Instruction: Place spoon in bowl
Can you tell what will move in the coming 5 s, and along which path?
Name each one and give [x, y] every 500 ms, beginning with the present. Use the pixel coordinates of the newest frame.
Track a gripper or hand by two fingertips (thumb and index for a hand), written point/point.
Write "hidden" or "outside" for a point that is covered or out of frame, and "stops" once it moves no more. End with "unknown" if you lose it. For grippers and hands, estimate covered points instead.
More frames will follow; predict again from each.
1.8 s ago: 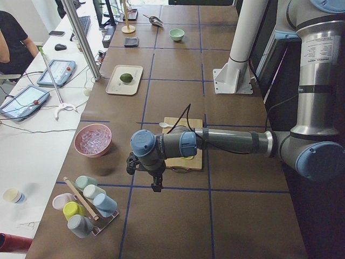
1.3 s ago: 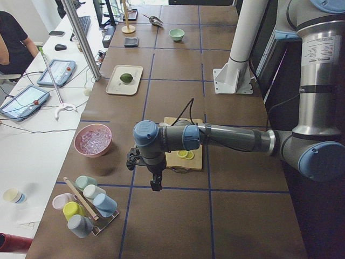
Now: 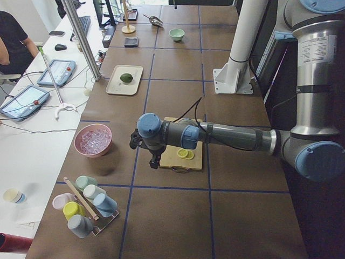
robot's left gripper: [158, 164]/[164, 147] [157, 139]/[163, 125] [164, 129]/[170, 118] [167, 130]/[173, 119] [168, 131]/[173, 121] [169, 130]/[172, 124] [170, 130]/[172, 125] [170, 129]/[172, 125] [171, 127]/[172, 126] stops
robot's right gripper: [176, 11]/[176, 7] [176, 12]/[175, 8] [176, 12]/[175, 8] [176, 13]/[175, 9] [176, 13]/[175, 9] [176, 13]/[175, 9] [176, 13]/[175, 9] [176, 13]/[174, 9] [176, 13]/[174, 9] [176, 13]/[174, 9] [174, 20]/[174, 17]

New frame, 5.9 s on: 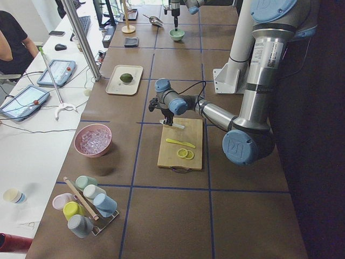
white spoon: [172, 124] [172, 115] [172, 106] [172, 97] [174, 86] [174, 80] [174, 76] [173, 72] [173, 71] [174, 73] [175, 75]
green bowl: [177, 35] [174, 39] [171, 43] [168, 48] hidden hidden hidden [170, 76] stops
robot's left gripper: [171, 126]/[172, 124] [171, 125]/[172, 123] [172, 121]/[172, 119] [172, 101]/[172, 99] [174, 87]/[174, 85] [177, 82]/[177, 80] [177, 76]/[177, 74] [174, 73]/[174, 71] [172, 74]/[172, 72] [172, 76]/[172, 71] [166, 81]/[168, 72]
robot's right gripper: [177, 33]/[177, 29] [178, 34]/[178, 31] [175, 35]/[175, 34] [170, 46]/[170, 46] [174, 65]/[174, 65] [174, 72]/[174, 72] [172, 67]/[174, 66] [172, 44]/[176, 42] [174, 37]/[178, 35] [174, 36]/[178, 34] [173, 29]/[176, 27]

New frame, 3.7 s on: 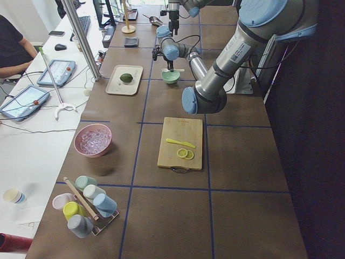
human hand: outside outside outside outside outside [34, 55]/[37, 54] [36, 54]/[38, 54] [37, 52]/[40, 53] [39, 51]/[42, 52] [39, 50]/[42, 50] [40, 48]/[43, 49]
robot's left gripper: [173, 72]/[173, 71] [172, 74]/[172, 73] [170, 76]/[171, 69] [164, 86]/[166, 77] [153, 117]/[159, 106] [145, 161]/[153, 147] [154, 177]/[158, 158] [158, 179]/[160, 160] [160, 180]/[162, 161] [161, 181]/[163, 162] [163, 182]/[165, 163]
robot's right gripper: [172, 40]/[177, 38] [174, 37]/[178, 34] [174, 35]/[177, 33] [172, 26]/[174, 23] [171, 15]/[171, 12] [172, 9]/[171, 5] stops

